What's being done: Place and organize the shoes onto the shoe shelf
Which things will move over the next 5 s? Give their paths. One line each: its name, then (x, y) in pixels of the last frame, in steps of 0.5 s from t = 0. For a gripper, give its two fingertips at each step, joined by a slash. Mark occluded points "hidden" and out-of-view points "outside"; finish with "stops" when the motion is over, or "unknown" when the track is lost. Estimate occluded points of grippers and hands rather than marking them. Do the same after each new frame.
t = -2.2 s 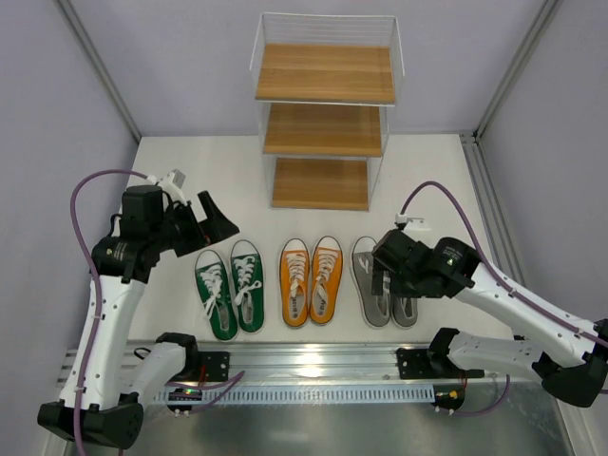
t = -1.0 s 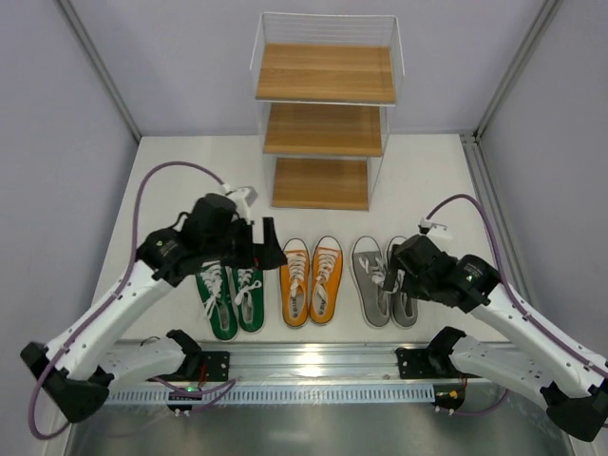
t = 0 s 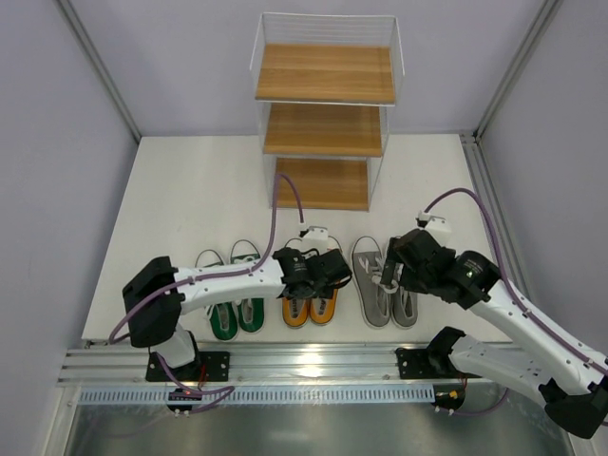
orange sneaker: (295, 283) (295, 282) (298, 267) (300, 238) (299, 216) (300, 202) (303, 194) (307, 187) (308, 184) (309, 183) (313, 180)
orange sneaker: (326, 280) (326, 280) (328, 269) (330, 241) (329, 218) (331, 204) (333, 194) (338, 186) (339, 182) (340, 180) (344, 175)
three-tier wood and wire shelf: (326, 112) (326, 112) (326, 112) (326, 112) (328, 110) (331, 107) (331, 107) (332, 104) (333, 101) stops
robot's left gripper: (295, 283)/(323, 286) (310, 292)/(311, 292) (307, 278)/(308, 279) (312, 241)/(313, 241) (308, 228)/(308, 228) (312, 210)/(312, 210) (316, 197)/(317, 197) (320, 196)/(321, 196) (325, 191)/(325, 191) (327, 188)/(328, 188) (332, 183)/(332, 183)

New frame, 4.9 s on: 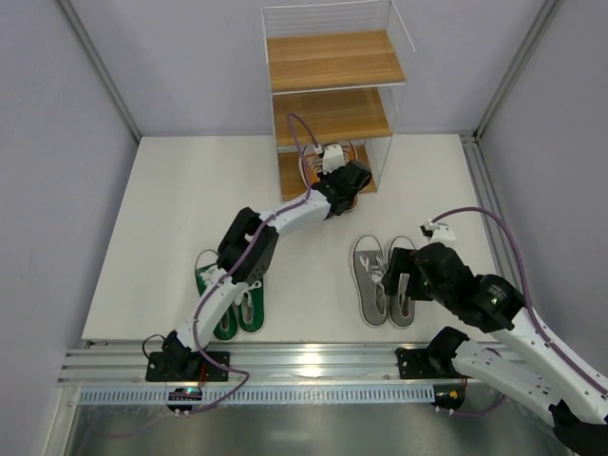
orange sneaker: (313, 180) (313, 180) (314, 181) (314, 181) (314, 181) (314, 181) (312, 183) (307, 194) (302, 207) stops
orange sneaker: (344, 176) (343, 173) (343, 173) (343, 173) (343, 173) (343, 173) (341, 175) (337, 188) (333, 201) stops
three-tier wood and wire shelf: (334, 99) (334, 98) (334, 98) (334, 98) (334, 98) (334, 98) (333, 100) (327, 112) (322, 124) stops
robot's left gripper: (332, 184)/(332, 184) (322, 181)/(343, 175) (329, 187)/(355, 182) (318, 191)/(318, 191) (245, 187)/(245, 187) (257, 164)/(257, 164) (270, 177)/(270, 177) (274, 192)/(274, 192) (267, 204)/(267, 204) (250, 189)/(250, 189) (253, 229)/(253, 229)
robot's right gripper: (383, 280)/(418, 283) (384, 281)/(419, 284) (385, 282)/(419, 285) (395, 262)/(397, 262) (409, 187)/(413, 190) (396, 141)/(396, 142) (380, 167)/(380, 167) (367, 185)/(367, 185) (364, 202)/(365, 202) (392, 186)/(393, 186) (390, 245)/(390, 245)

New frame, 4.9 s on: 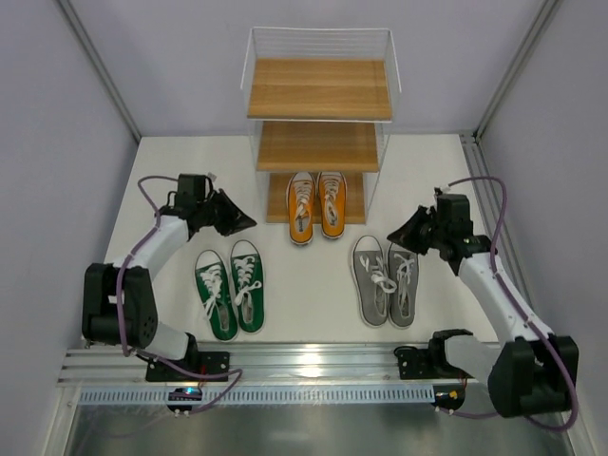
grey sneaker: (371, 281) (371, 281) (371, 281) (371, 281) (369, 277) (367, 271) (374, 275) (366, 288) (345, 302) (325, 300) (316, 319)
grey sneaker: (402, 282) (402, 282) (402, 282) (403, 282) (402, 282) (402, 282) (404, 288) (395, 298) (380, 305) (359, 303) (350, 316)
robot's left gripper: (254, 223)/(254, 222) (229, 248)/(248, 235) (221, 253)/(242, 240) (217, 258)/(240, 244) (218, 266)/(241, 252) (219, 269)/(242, 255) (219, 268)/(241, 256) (220, 270)/(239, 259) (220, 267)/(238, 257) (217, 265)/(235, 256) (214, 263)/(232, 254)
robot's right gripper: (390, 237)/(390, 237) (397, 285)/(421, 295) (395, 294)/(419, 302) (380, 292)/(403, 297) (378, 290)/(400, 295) (376, 281)/(399, 286) (379, 285)/(394, 290) (385, 291)/(394, 295) (361, 291)/(370, 292) (330, 274)/(337, 272) (324, 259)/(325, 259)

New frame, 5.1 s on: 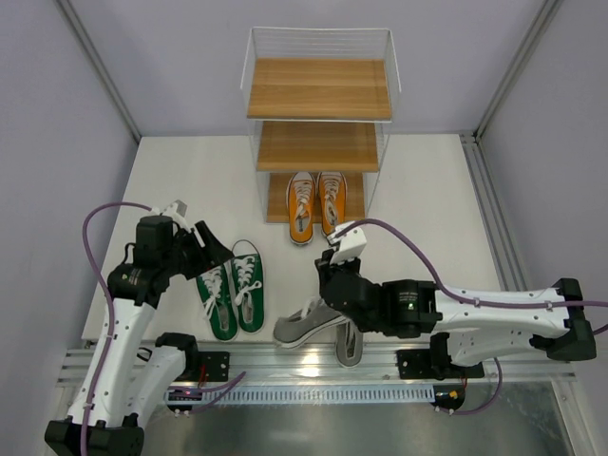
grey sneaker: (313, 323) (305, 332) (299, 338) (299, 338) (304, 332) (314, 315) stops
robot's left gripper: (214, 263)/(232, 254) (216, 263)/(233, 254) (258, 270)/(258, 270) (288, 285)/(288, 285) (296, 308)/(296, 308) (295, 308)/(295, 308) (288, 306)/(288, 306) (290, 272)/(290, 272) (286, 287)/(286, 287) (300, 283)/(300, 283) (296, 287)/(296, 287)
robot's right gripper: (317, 259)/(318, 259) (303, 257)/(311, 254) (319, 319)/(320, 319) (336, 337)/(337, 336) (331, 325)/(332, 325) (325, 281)/(325, 281) (342, 286)/(342, 286) (328, 322)/(357, 318) (323, 323)/(352, 319) (320, 324)/(350, 321) (322, 329)/(344, 327)

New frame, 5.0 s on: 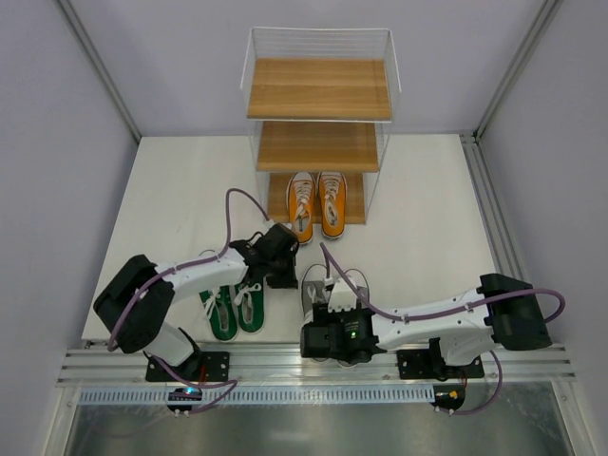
grey sneaker: (317, 313) (318, 313) (318, 312) (319, 311) (321, 311) (323, 310) (330, 309) (330, 303) (318, 291) (307, 246) (297, 201)
grey sneaker: (351, 317) (351, 317) (351, 317) (352, 316) (353, 314) (356, 312) (363, 309) (363, 302) (353, 286) (342, 240) (335, 197)
robot's left gripper: (297, 286)/(297, 286) (291, 288)/(291, 288) (287, 292)/(287, 292) (284, 291)/(284, 291) (279, 286)/(279, 286) (279, 285)/(279, 285) (278, 285)/(278, 285) (277, 284)/(277, 284) (275, 282)/(275, 282) (268, 277)/(268, 277) (261, 273)/(261, 272)
robot's right gripper: (321, 330)/(345, 327) (325, 314)/(343, 315) (322, 312)/(340, 312) (323, 310)/(339, 310) (328, 308)/(341, 307) (337, 308)/(339, 308) (345, 306)/(347, 306) (345, 300)/(346, 299) (335, 288)/(337, 288) (328, 244)/(330, 243) (313, 190)/(316, 190)

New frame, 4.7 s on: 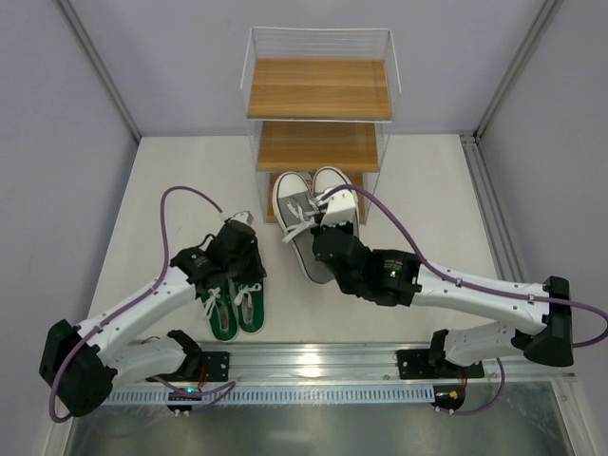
grey sneaker: (301, 226) (294, 185) (295, 158) (296, 150) stops
grey sneaker: (338, 220) (333, 181) (334, 157) (335, 150) stops
robot's left gripper: (264, 273)/(265, 273) (259, 272)/(260, 272) (269, 257)/(270, 257) (289, 235)/(289, 235) (289, 235)/(289, 235) (284, 232)/(285, 232) (272, 232)/(272, 232) (227, 237)/(227, 237) (186, 247)/(187, 247) (179, 257)/(179, 257) (181, 256)/(182, 256)
robot's right gripper: (319, 224)/(321, 224) (311, 172)/(313, 172) (310, 152)/(312, 151) (312, 142)/(314, 142) (305, 132)/(327, 132) (316, 152)/(339, 152) (341, 203)/(341, 203) (273, 300)/(285, 295) (214, 310)/(240, 297) (219, 310)/(241, 298) (226, 305)/(251, 291)

